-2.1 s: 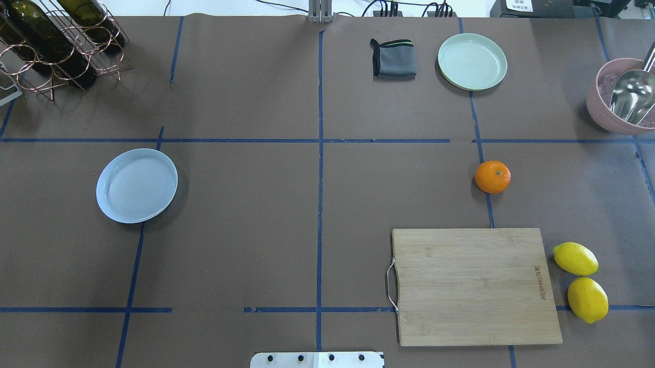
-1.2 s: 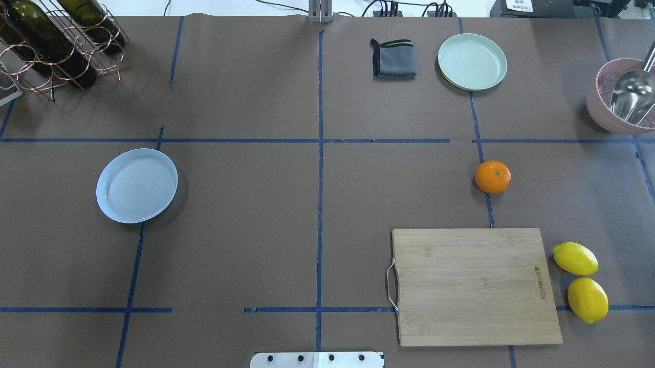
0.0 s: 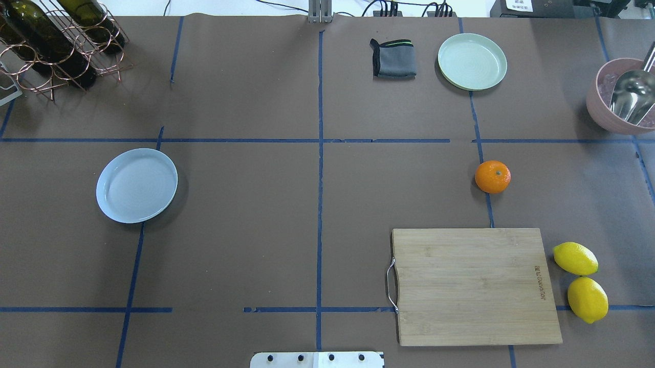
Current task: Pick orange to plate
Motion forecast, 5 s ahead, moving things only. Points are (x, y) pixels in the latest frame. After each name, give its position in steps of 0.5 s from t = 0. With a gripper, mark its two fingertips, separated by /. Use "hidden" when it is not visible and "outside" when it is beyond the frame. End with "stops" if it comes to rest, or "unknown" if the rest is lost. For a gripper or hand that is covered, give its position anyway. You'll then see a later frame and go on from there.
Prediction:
light blue plate: (137, 185) (137, 185) (137, 185) (137, 185) (142, 174) (162, 167) (237, 145) (297, 168) (317, 180) stops
robot's left gripper: outside (17, 161)/(46, 163) (88, 177)/(107, 174) (105, 175)/(120, 173) (113, 176)/(118, 175) (128, 167)/(129, 167) (200, 146)/(201, 145) (265, 167)/(266, 167) (282, 177)/(283, 177) (280, 180)/(291, 179) (227, 144)/(262, 150)

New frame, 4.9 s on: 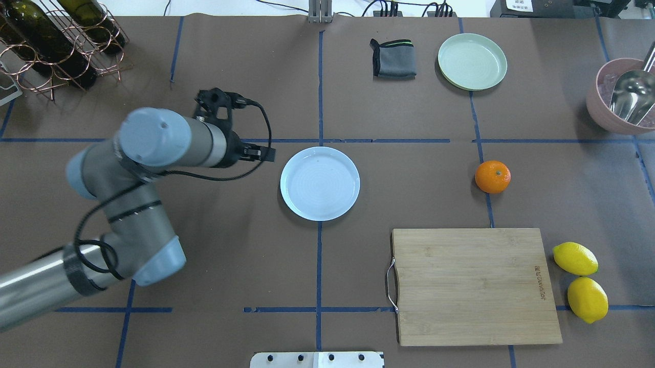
orange: (492, 177) (492, 177) (492, 177) (492, 177) (492, 177) (492, 177) (492, 177) (492, 177) (492, 177) (480, 171) (464, 164)
robot's left gripper: (238, 151)/(271, 155) (77, 74)/(115, 91) outside outside outside outside stops
robot's right gripper: outside outside outside (611, 136)/(644, 125) (527, 153)/(562, 145) (486, 172)/(522, 165) (481, 178)/(517, 170) (477, 178)/(512, 170) (476, 182)/(511, 174) (468, 179)/(499, 172) (428, 161)/(458, 156)

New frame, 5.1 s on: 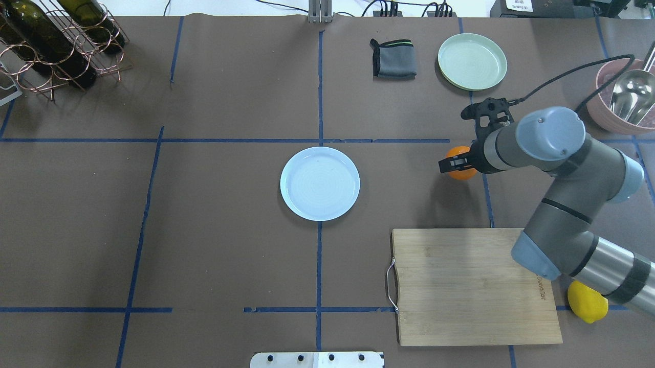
orange: (462, 163) (389, 167) (322, 171) hidden hidden (320, 181) stops
robot's right gripper: (415, 158)/(445, 154) (342, 155)/(373, 155) (310, 172)/(341, 173) (307, 180)/(338, 181) (303, 181)/(338, 183) (303, 161)/(341, 164) (386, 112)/(425, 109) (555, 95)/(591, 78) outside outside outside

